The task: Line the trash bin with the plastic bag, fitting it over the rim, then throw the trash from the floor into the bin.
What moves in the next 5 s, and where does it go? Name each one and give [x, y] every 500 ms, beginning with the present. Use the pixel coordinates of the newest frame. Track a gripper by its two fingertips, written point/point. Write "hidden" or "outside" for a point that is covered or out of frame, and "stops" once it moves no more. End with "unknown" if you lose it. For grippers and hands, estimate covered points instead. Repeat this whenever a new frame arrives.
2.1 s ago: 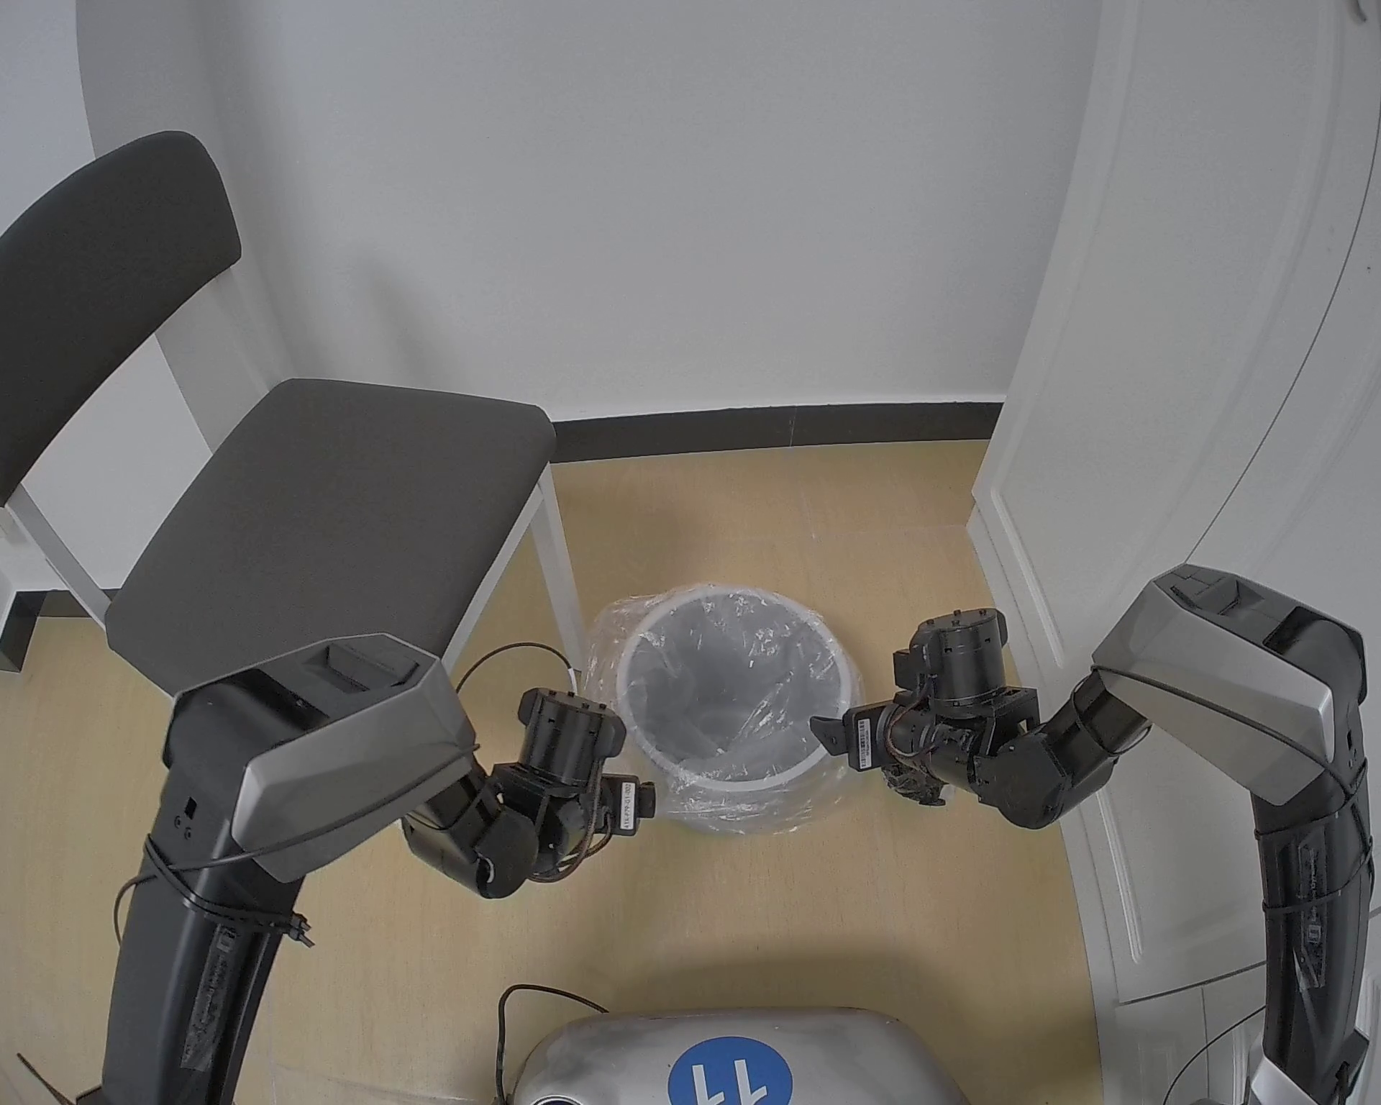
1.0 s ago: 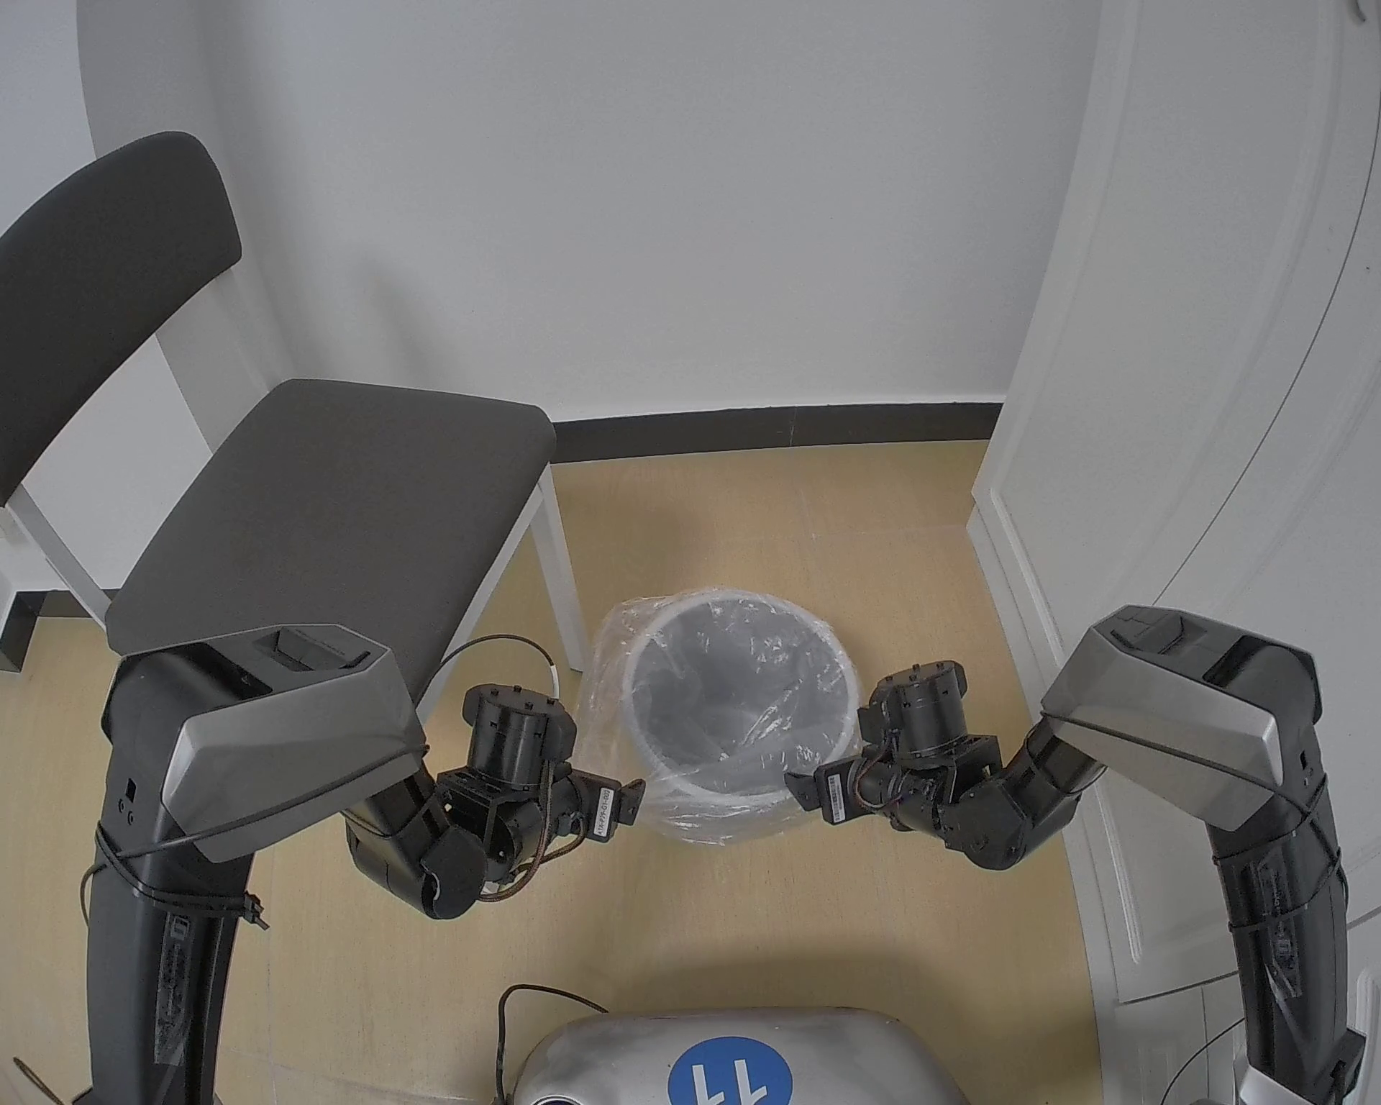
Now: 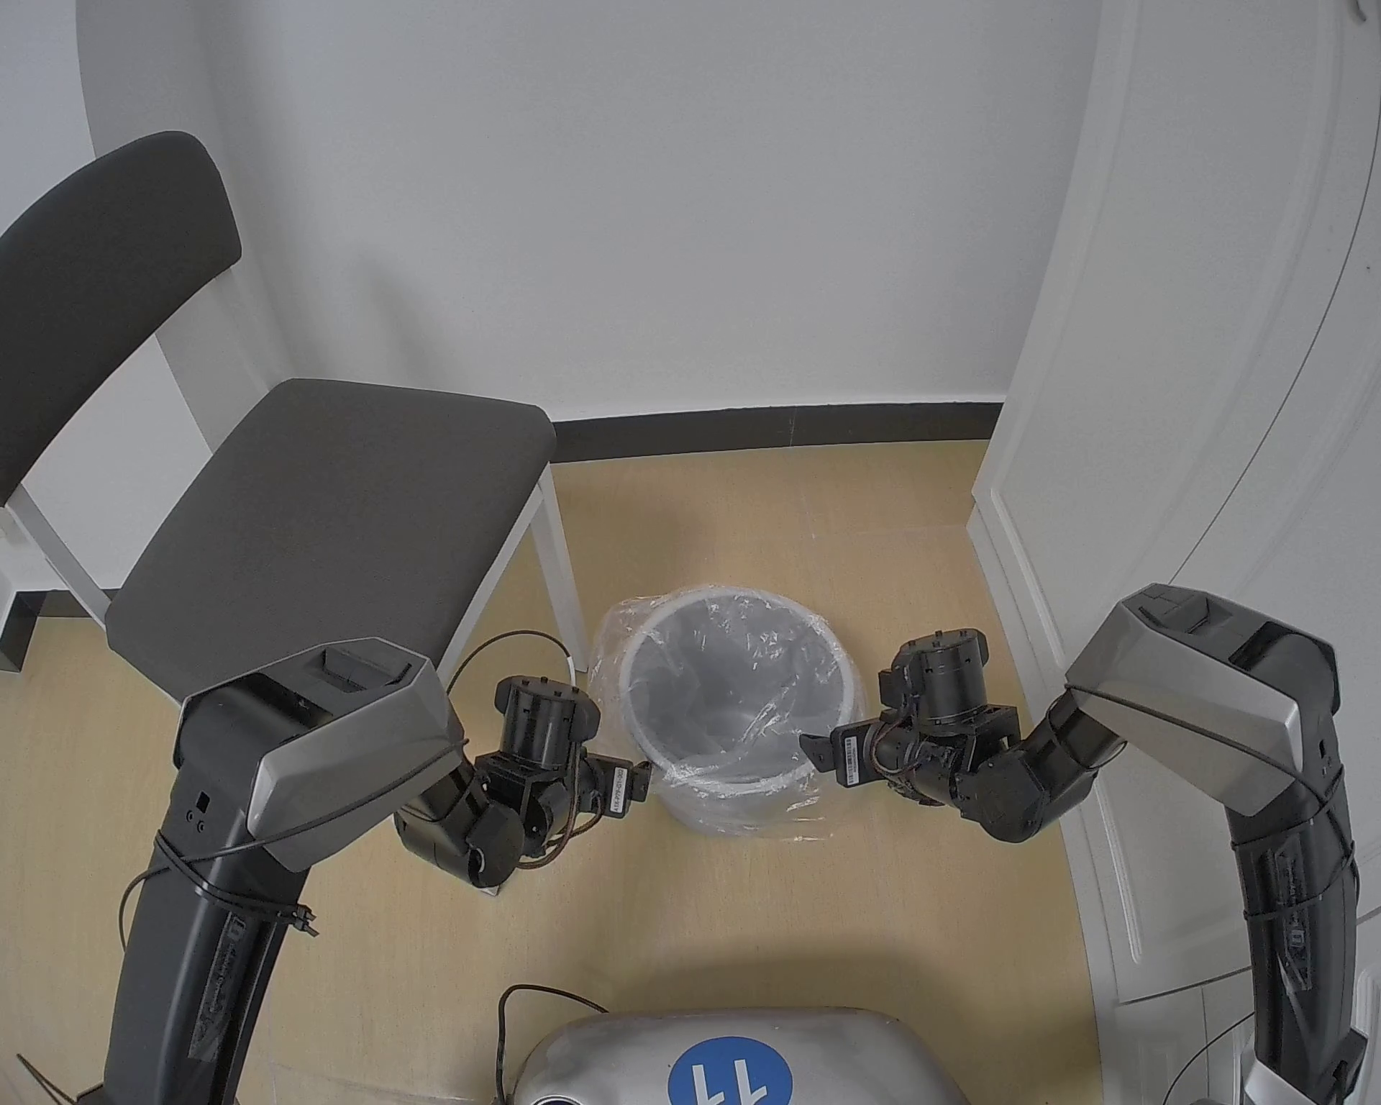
gray trash bin: [736, 704] [751, 683] stops
clear plastic bag: [727, 706] [744, 685] stops
robot's left gripper: [552, 752]/[642, 770] [572, 717]/[659, 735] [576, 739]/[659, 758] [577, 739]/[660, 758] [575, 736]/[658, 755] [572, 735]/[658, 756] [569, 719]/[660, 740] [570, 722]/[667, 744] [561, 728]/[661, 752] [562, 723]/[663, 746] [556, 708]/[657, 728]
robot's right gripper: [808, 739]/[894, 718] [820, 706]/[909, 687] [826, 709]/[913, 691] [828, 752]/[910, 732] [834, 761]/[913, 749] [826, 761]/[904, 760] [836, 775]/[916, 771] [856, 785]/[937, 774] [886, 731]/[967, 716] [900, 684]/[978, 677] [910, 638]/[987, 643]

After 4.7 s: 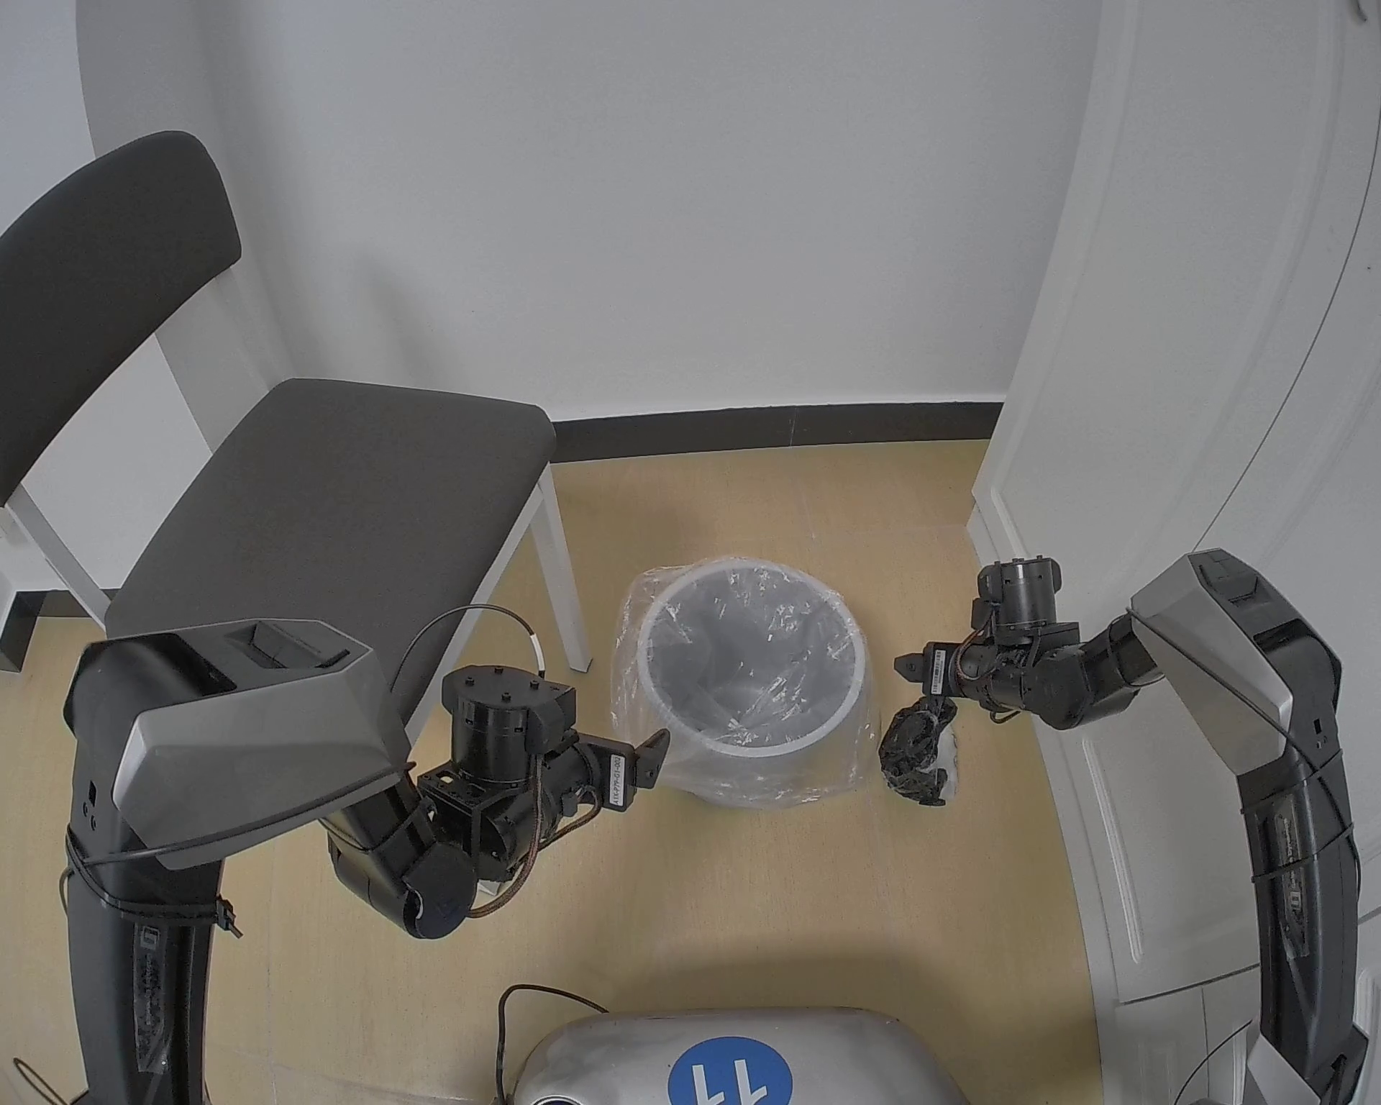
robot's left gripper: [559, 716]/[660, 738] [548, 697]/[650, 713] [517, 687]/[610, 692] [526, 675]/[614, 678] [547, 697]/[633, 708] [541, 720]/[627, 734] [508, 736]/[601, 752] [521, 730]/[632, 752] [524, 716]/[645, 742] [505, 672]/[633, 697] [429, 559]/[571, 570]
robot's right gripper: [902, 664]/[978, 667] [904, 631]/[983, 633] [901, 622]/[981, 621] [904, 617]/[985, 616] [904, 623]/[984, 622] [904, 630]/[984, 627] [913, 647]/[995, 639] [956, 698]/[1040, 698] [975, 695]/[1058, 694] [954, 698]/[1034, 714] [920, 631]/[990, 665]

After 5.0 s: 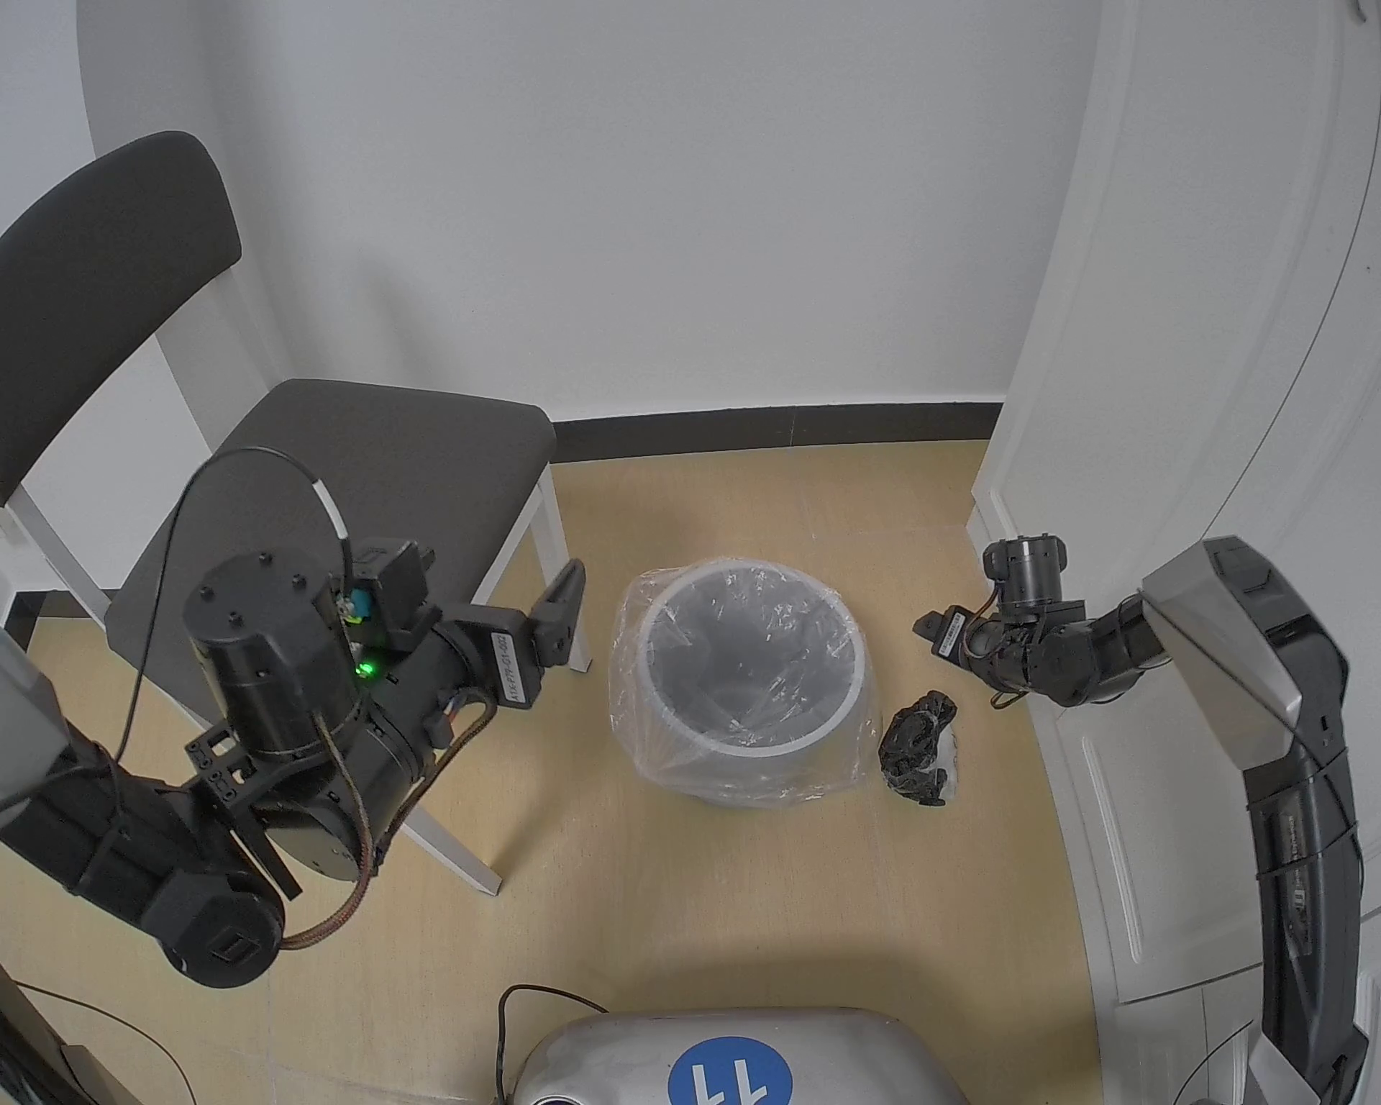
crumpled black plastic: [917, 749] [917, 749] [917, 750] [919, 752] [921, 753] [918, 739] [936, 684] [975, 618] [906, 591] [775, 561] [729, 639]
white wrapper: [936, 757] [936, 757] [936, 757] [938, 759] [941, 762] hidden hidden hidden [936, 617] [803, 589] [762, 658]
robot's left gripper: [429, 559]/[571, 570] [360, 488]/[513, 497] [340, 470]/[506, 496] [328, 464]/[496, 495] [323, 465]/[491, 496] [276, 437]/[443, 460] [212, 393]/[374, 403] [180, 376]/[335, 379] [149, 359]/[297, 355] [93, 358]/[220, 352] [59, 344]/[170, 327]
robot's right gripper: [920, 631]/[990, 665] [910, 687]/[974, 721] [894, 696]/[959, 729] [891, 720]/[955, 750] [925, 736]/[929, 738] [916, 725]/[920, 728] [943, 636]/[947, 638] [981, 557]/[986, 559] [904, 568]/[911, 568] [765, 529]/[772, 529] [710, 610]/[717, 610]

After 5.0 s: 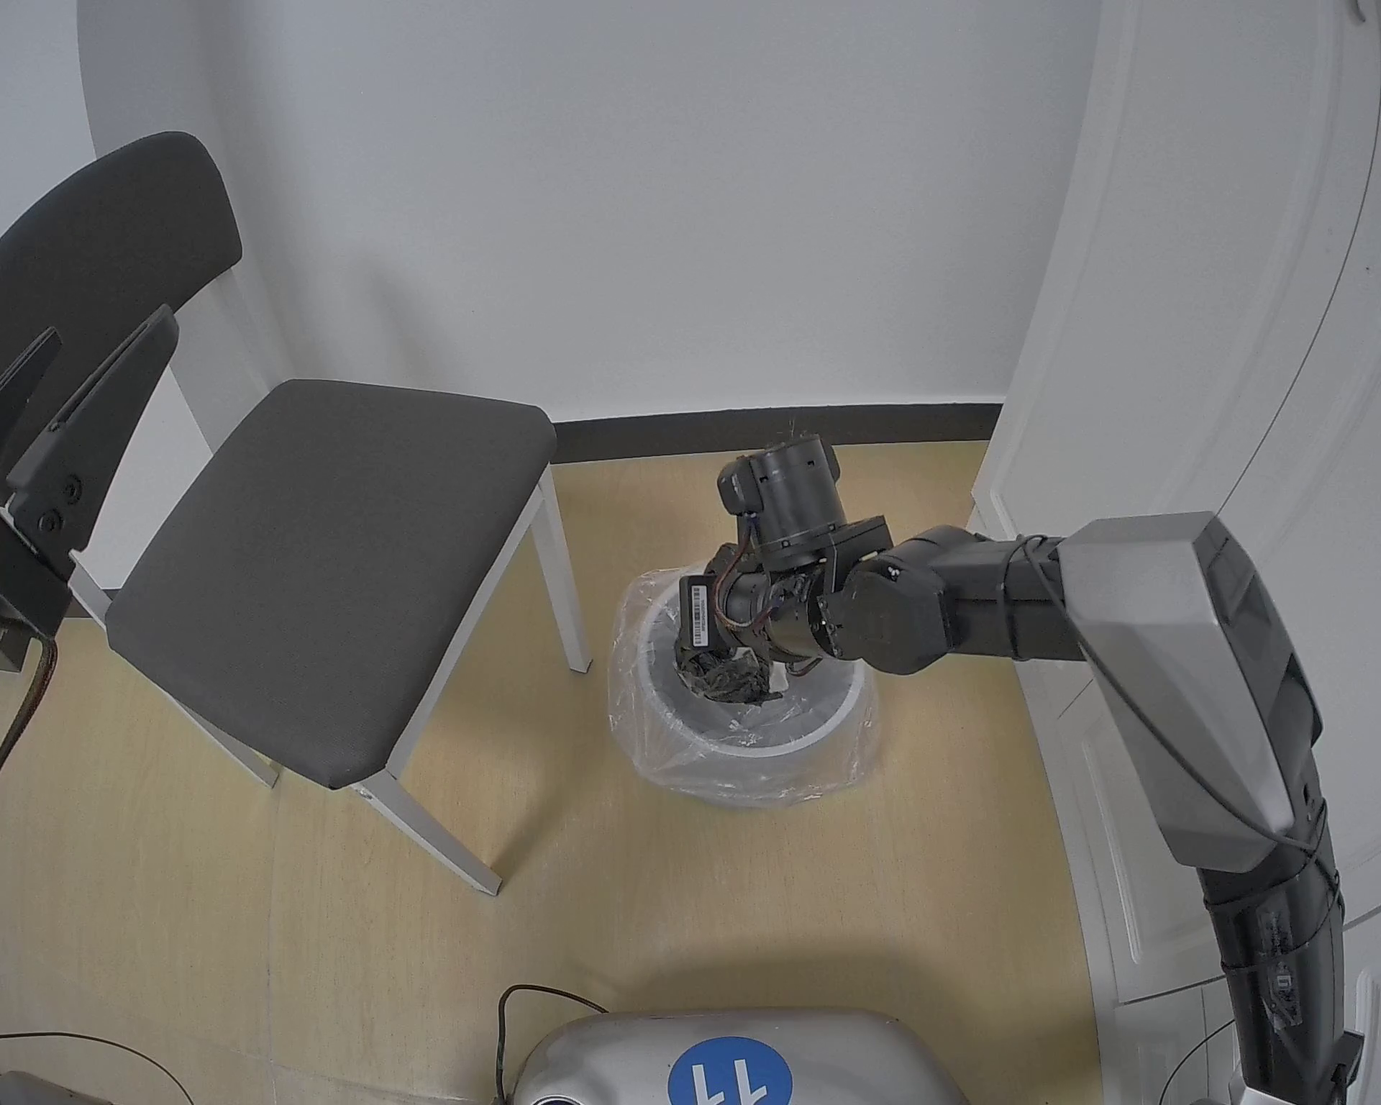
crumpled black plastic: [729, 639] [745, 653] [756, 666] [749, 673] [742, 681] [733, 687] [722, 691] [710, 695] stops
white wrapper: [762, 658] [774, 670] [783, 680] hidden hidden hidden hidden hidden [763, 699] stops
robot's left gripper: [59, 344]/[170, 327] [69, 352]/[183, 340] [81, 357]/[200, 352] [83, 359]/[202, 355] [83, 360]/[203, 356] [83, 359]/[202, 355] [82, 358]/[201, 354] [81, 358]/[200, 354] [80, 360]/[198, 356] [85, 368]/[204, 363] [76, 404]/[199, 392]
robot's right gripper: [710, 610]/[717, 610] [749, 648]/[755, 648] [739, 635]/[746, 635] [727, 651]/[733, 651] [729, 664]/[735, 664] [724, 664]/[740, 665] [691, 650]/[778, 654] [712, 637]/[802, 609] [716, 610]/[810, 588] [804, 502]/[911, 490] [1044, 417]/[1153, 427]

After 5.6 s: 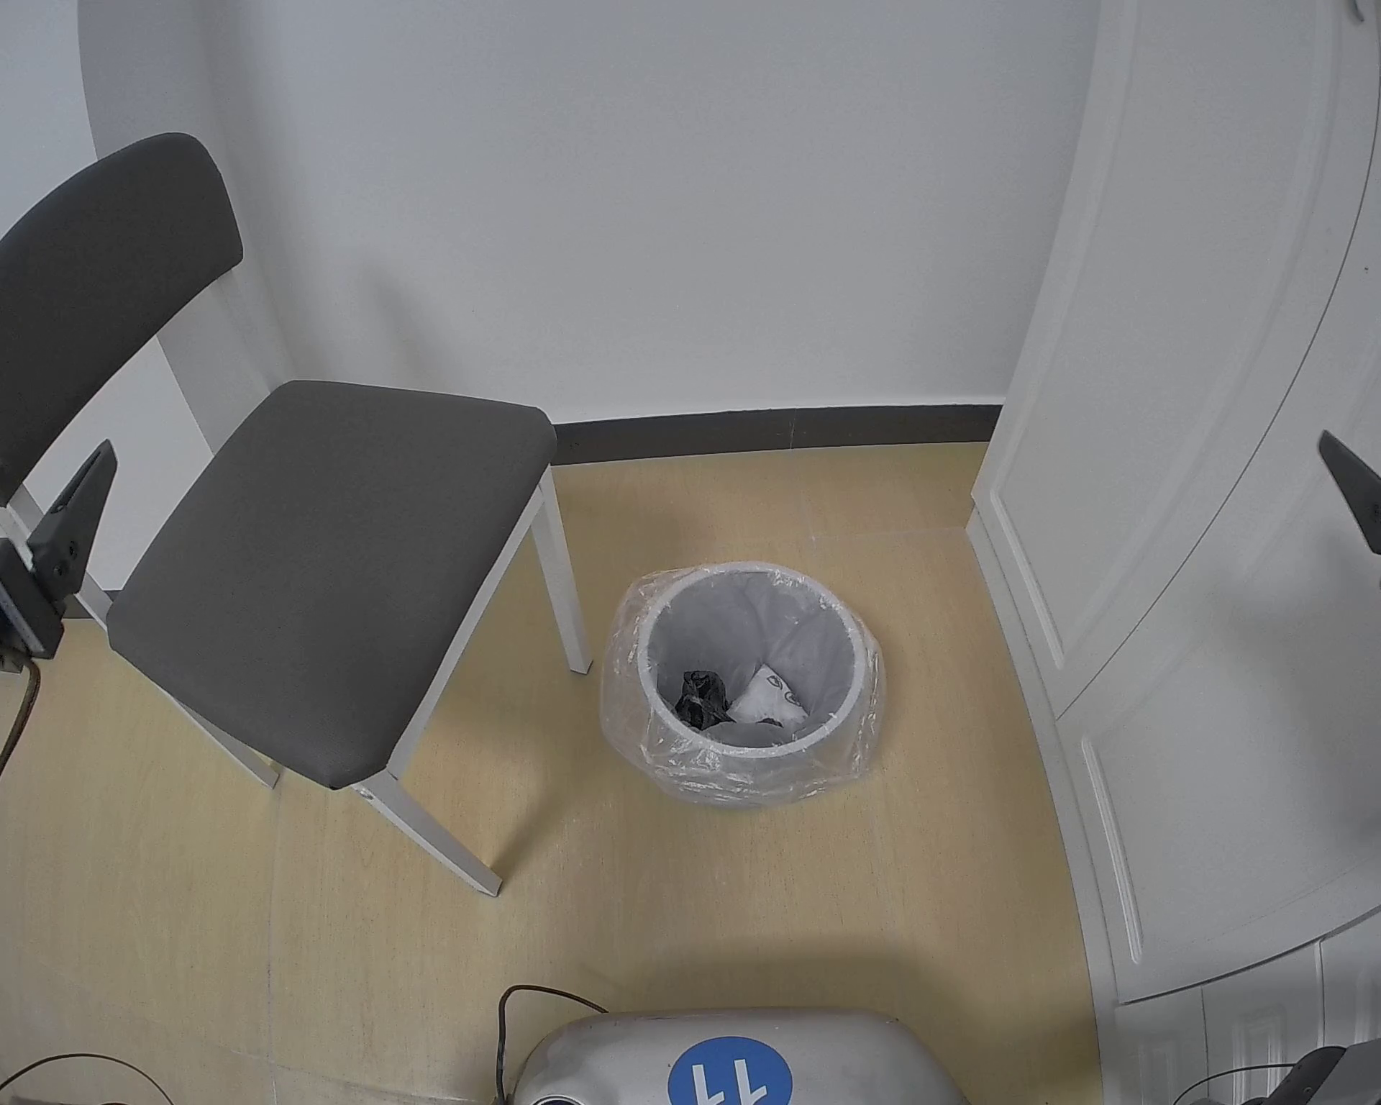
robot's left gripper: [1, 476]/[105, 457] outside outside outside outside outside outside [13, 906]/[96, 926] [40, 914]/[129, 951] [59, 925]/[159, 976] [60, 925]/[160, 976]
robot's right gripper: [1331, 441]/outside outside outside outside outside outside outside [1358, 866]/outside [1314, 910]/[1380, 875] [1285, 941]/[1360, 891] [1284, 942]/[1359, 891]

